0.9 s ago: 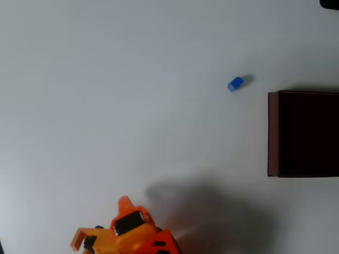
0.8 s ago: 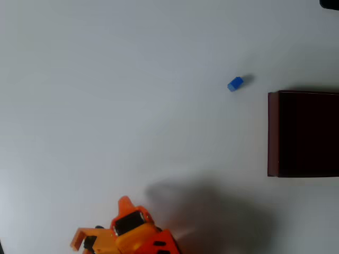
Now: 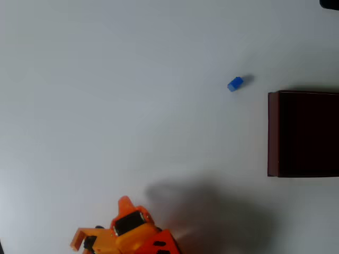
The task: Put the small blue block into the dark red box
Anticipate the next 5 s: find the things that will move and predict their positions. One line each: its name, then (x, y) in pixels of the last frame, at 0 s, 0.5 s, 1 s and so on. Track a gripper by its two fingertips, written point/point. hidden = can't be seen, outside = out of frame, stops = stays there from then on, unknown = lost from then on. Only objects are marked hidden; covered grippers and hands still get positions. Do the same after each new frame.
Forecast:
gripper: (127, 200)/(127, 200) (131, 197)/(131, 197) (155, 178)/(161, 171) (195, 148)/(211, 141) (209, 133)/(233, 142) (206, 100)/(229, 115) (217, 93)/(237, 111) (216, 86)/(236, 104) (221, 81)/(240, 98) (223, 82)/(243, 100) (224, 80)/(244, 97)

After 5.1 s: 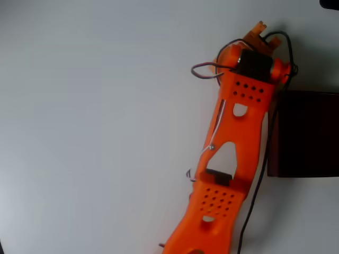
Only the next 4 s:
gripper: (224, 79)/(244, 97) (226, 80)/(245, 97) (231, 79)/(234, 82) (265, 83)/(268, 85) (308, 114)/(312, 115) (314, 136)/(327, 136) (284, 149)/(294, 143) (172, 177)/(172, 177) (127, 199)/(127, 199)

